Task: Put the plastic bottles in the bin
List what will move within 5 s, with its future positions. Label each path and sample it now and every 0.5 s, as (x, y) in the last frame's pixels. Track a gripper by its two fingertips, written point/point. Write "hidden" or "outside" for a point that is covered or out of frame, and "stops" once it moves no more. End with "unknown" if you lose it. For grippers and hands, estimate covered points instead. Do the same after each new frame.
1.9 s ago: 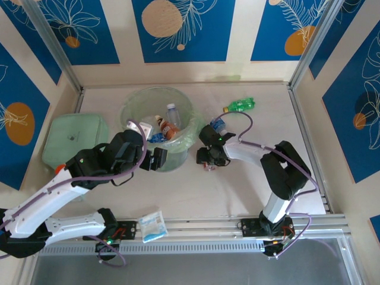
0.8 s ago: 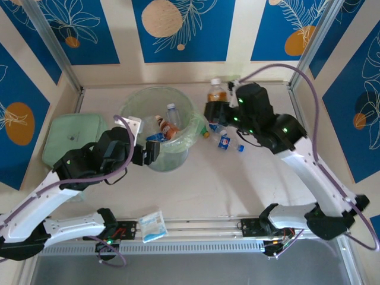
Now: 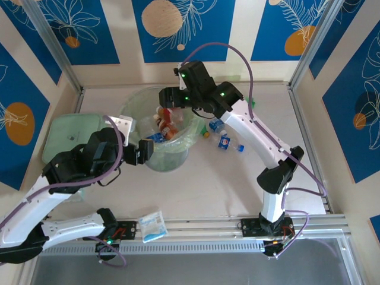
orange tea bottle with white cap: (168, 115) (156, 112) stops
clear Pepsi bottle with blue cap: (226, 143) (226, 143) (226, 143) (226, 143) hidden (226, 143) (223, 147) (218, 155) stops
robot's left gripper: (127, 136)/(149, 141) (134, 132)/(155, 138) (176, 126)/(196, 138) (219, 139)/(238, 155) (227, 144)/(247, 155) (198, 119)/(223, 131) (150, 123)/(176, 133) (139, 129)/(164, 138) (135, 130)/(160, 138) stops
robot's right gripper: (164, 98)/(183, 96) (196, 96)/(216, 97) (249, 128)/(265, 138) (263, 141)/(272, 152) (256, 136)/(266, 149) (229, 126)/(241, 135) (221, 136)/(235, 142) (212, 146)/(228, 149) (212, 150)/(230, 153) (215, 158)/(232, 162) (213, 160)/(230, 163)

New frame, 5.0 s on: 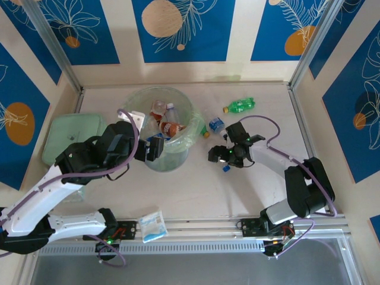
clear Pepsi bottle with blue cap: (217, 156) (217, 156) (218, 156) (220, 154) (216, 142) (198, 117) (177, 107) (165, 116) (170, 117) stops
robot's left gripper: (134, 132)/(159, 139) (133, 132)/(158, 139) (133, 133)/(157, 140) (132, 134)/(157, 140) (132, 133)/(157, 140) (131, 125)/(156, 130) (112, 111)/(137, 109) (121, 114)/(144, 113) (123, 116)/(145, 116) (122, 118)/(144, 118) (130, 122)/(150, 124)
robot's right gripper: (213, 160)/(230, 163) (213, 166)/(228, 167) (215, 167)/(226, 168) (218, 167)/(227, 168) (225, 159)/(234, 160) (222, 127)/(231, 127) (172, 107)/(181, 105) (164, 106)/(178, 102) (170, 103)/(181, 102) (228, 91)/(246, 99) (232, 96)/(247, 105)

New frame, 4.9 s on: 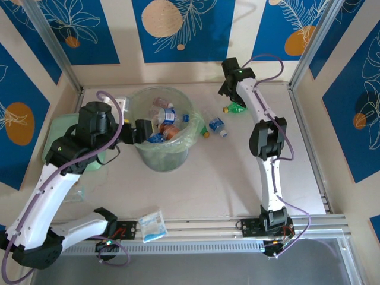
green soda bottle with yellow cap: (240, 106) (242, 105) (243, 105) (243, 106) (237, 116) (229, 123) (217, 124) (203, 122) (180, 115) (168, 115) (166, 114)
robot's left gripper: (129, 122)/(149, 123) (131, 121)/(151, 124) (131, 121)/(151, 124) (131, 125)/(151, 128) (130, 126)/(150, 129) (136, 127)/(155, 129) (145, 121)/(164, 123) (162, 115)/(178, 117) (163, 109)/(177, 111) (163, 106)/(175, 107) (164, 105)/(171, 105)
robot's right gripper: (228, 95)/(244, 103) (237, 102)/(250, 111) (235, 106)/(247, 114) (237, 109)/(247, 115) (234, 118)/(244, 123) (226, 133)/(238, 137) (223, 135)/(236, 136) (195, 138)/(207, 132) (173, 130)/(184, 123) (164, 132)/(174, 123) (161, 132)/(173, 122)

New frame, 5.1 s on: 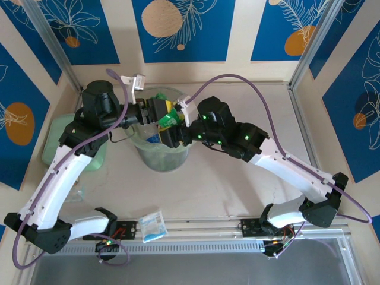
green soda bottle with yellow cap: (166, 113) (144, 95) (143, 101) (143, 106) (143, 110) stops
blue-label water bottle with white cap: hidden hidden hidden hidden (216, 123) (216, 123) (216, 123) (215, 123) (215, 123) (218, 126) (223, 129)
robot's left gripper: (163, 104)/(171, 104) (136, 83)/(151, 85) (130, 91)/(145, 94) (136, 100)/(159, 105) (139, 81)/(155, 84) (149, 91)/(159, 91) (151, 95)/(163, 95) (131, 81)/(144, 81) (131, 116)/(144, 118) (129, 119)/(143, 121) (130, 119)/(146, 120)
robot's right gripper: (161, 132)/(175, 121) (189, 127)/(207, 120) (194, 132)/(211, 126) (200, 130)/(218, 124) (201, 132)/(216, 127) (222, 124)/(238, 126) (237, 122)/(252, 129) (222, 119)/(238, 125) (211, 116)/(227, 119) (210, 122)/(222, 125) (216, 127)/(227, 129)

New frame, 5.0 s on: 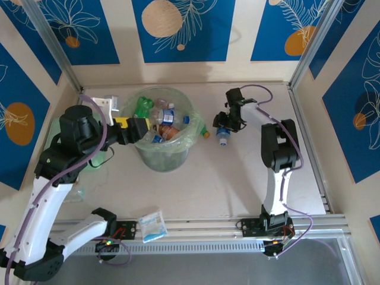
blue-label water bottle with white cap: (223, 129) (222, 117) (181, 110) (158, 106) (158, 125) (162, 129) stops
robot's left gripper: (130, 119)/(147, 120) (140, 113)/(157, 111) (139, 103)/(157, 102) (116, 105)/(139, 101) (113, 105)/(134, 100) (135, 105)/(144, 102) (144, 119)/(151, 116) (139, 107)/(149, 102) (128, 110)/(138, 108) (129, 122)/(140, 119) (130, 123)/(140, 120)
robot's right gripper: (217, 127)/(228, 129) (215, 114)/(227, 115) (174, 110)/(186, 104) (142, 104)/(155, 96) (140, 108)/(157, 97) (158, 99)/(176, 92) (220, 101)/(236, 106) (221, 104)/(237, 110) (201, 114)/(218, 118) (191, 115)/(205, 117) (190, 119)/(204, 121)

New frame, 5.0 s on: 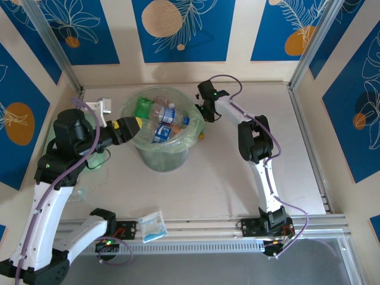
clear Pepsi bottle with blue cap: (169, 115) (169, 115) (169, 115) (169, 115) (169, 115) (169, 115) (167, 116) (164, 117) (162, 118) stops
second green bottle with yellow cap: (199, 123) (204, 125) (209, 127) (219, 120) (210, 84) (171, 89) (169, 94) (167, 99) (165, 102) stops
robot's right gripper: (190, 119)/(204, 120) (194, 123)/(207, 124) (202, 125)/(213, 127) (213, 117)/(225, 120) (201, 83)/(216, 80) (164, 89)/(178, 82) (162, 96)/(178, 86) (173, 73)/(184, 71) (162, 89)/(171, 86) (158, 90)/(170, 85) (156, 91)/(169, 86)

